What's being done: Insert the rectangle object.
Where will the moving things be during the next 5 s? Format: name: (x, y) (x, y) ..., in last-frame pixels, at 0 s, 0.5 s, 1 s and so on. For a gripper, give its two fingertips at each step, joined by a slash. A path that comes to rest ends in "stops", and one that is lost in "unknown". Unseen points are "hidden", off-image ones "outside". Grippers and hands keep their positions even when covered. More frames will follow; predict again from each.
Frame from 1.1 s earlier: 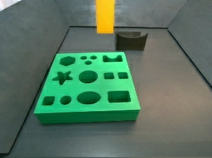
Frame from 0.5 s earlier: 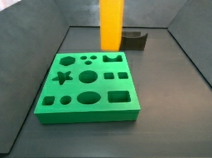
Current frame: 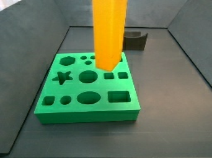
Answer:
orange rectangular block: (110, 29) (106, 30) (108, 28) (117, 36) (117, 49) (123, 52) (126, 59) (129, 63) (130, 65) (125, 65) (122, 66)
robot gripper: outside (122, 2)/(103, 0) (121, 7)/(108, 0) (130, 18)/(121, 7) (127, 43)/(122, 30) (131, 46)/(128, 34) (134, 53)/(131, 42) (138, 58)/(135, 46) (138, 61)/(135, 49) (133, 61)/(129, 49) (129, 62)/(126, 50)

